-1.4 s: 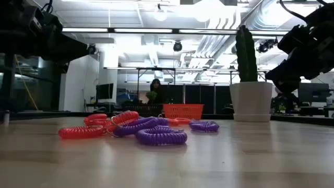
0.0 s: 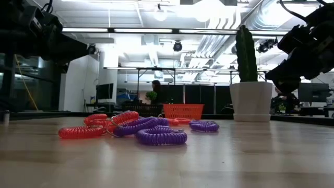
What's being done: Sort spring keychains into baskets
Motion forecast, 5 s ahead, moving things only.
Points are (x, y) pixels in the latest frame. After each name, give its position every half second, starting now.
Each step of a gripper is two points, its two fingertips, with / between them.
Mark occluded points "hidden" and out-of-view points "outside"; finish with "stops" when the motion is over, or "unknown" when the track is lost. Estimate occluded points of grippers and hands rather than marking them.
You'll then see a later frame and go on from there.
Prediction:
left gripper: (89, 52)/(87, 45) (89, 52)/(87, 45) (89, 53)/(88, 45) (89, 56)/(87, 49) (91, 71)/(92, 66) (93, 94)/(97, 91) (95, 104)/(103, 100) (97, 114)/(109, 109) (101, 116)/(113, 111) (101, 117)/(112, 113) (101, 117)/(112, 115)

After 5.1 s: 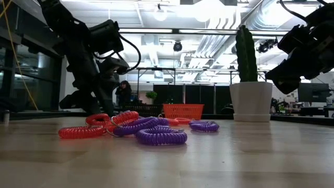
red spring keychain: (98, 120) (102, 111) (105, 102) (121, 67) (126, 76) (132, 85) (138, 94) hidden hidden hidden hidden
left gripper: (101, 118)/(112, 115) (104, 111)/(112, 109) (107, 104)/(112, 103) (124, 69)/(128, 69) (129, 78)/(133, 77) (134, 85)/(138, 85) (139, 93)/(143, 92) (139, 96)/(145, 95) (131, 85)/(138, 84) (126, 83)/(132, 81) (111, 101)/(121, 100)

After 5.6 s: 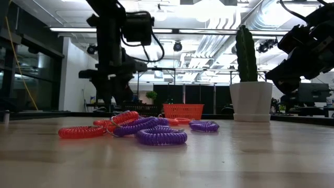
purple spring keychain: (121, 116) (120, 117) (117, 117) (121, 111) (147, 82) (166, 63) hidden hidden hidden hidden hidden
left gripper: (109, 109)/(121, 107) (106, 121)/(118, 120) (108, 121)/(116, 120) (115, 113)/(120, 113) (144, 83)/(147, 82) (164, 69)/(167, 67) (166, 78)/(171, 76) (169, 88)/(175, 85) (171, 94)/(178, 92) (174, 97)/(180, 94) (176, 99)/(181, 98)

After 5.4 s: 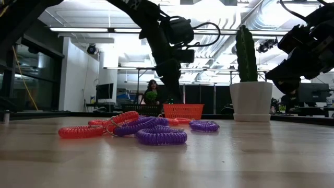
red spring keychain: (183, 121) (183, 121) (183, 121) (182, 121) (179, 121) (176, 121) (173, 97) (157, 86) (147, 88) hidden hidden
left gripper: (178, 101)/(181, 101) (182, 105)/(185, 105) (179, 112)/(182, 114) (175, 119)/(177, 121) (175, 119)/(177, 121) (172, 119)/(175, 120) (170, 96)/(173, 96) (153, 85)/(156, 84) (143, 87)/(146, 87) (149, 85)/(152, 84) (159, 82)/(162, 81)

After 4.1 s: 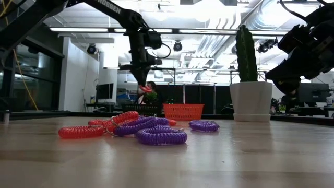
red spring keychain: (166, 122) (166, 122) (166, 122) (166, 122) (166, 122) (166, 122) (165, 122) (164, 122) (164, 122) (164, 119) (164, 105)
left gripper: (141, 87)/(145, 87) (151, 84)/(154, 84) (160, 81)/(164, 80) (165, 85)/(168, 84) (157, 104)/(161, 104) (161, 110)/(167, 110) (160, 119)/(166, 120) (160, 122)/(166, 123) (161, 122)/(166, 123) (162, 119)/(166, 119) (163, 104)/(166, 104)

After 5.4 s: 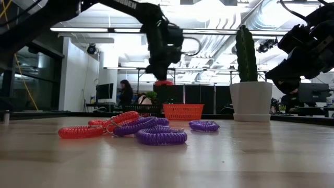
red spring keychain: (164, 83) (153, 87) (145, 91) hidden hidden hidden hidden hidden hidden hidden hidden
left gripper: (161, 82)/(164, 82) (149, 87)/(153, 87) (142, 90)/(145, 90) (138, 95)/(142, 95) (135, 99)/(139, 99) (132, 99)/(137, 99) (139, 84)/(142, 84) (121, 94)/(126, 96) (125, 102)/(132, 103) (129, 110)/(137, 111) (133, 115)/(141, 116)

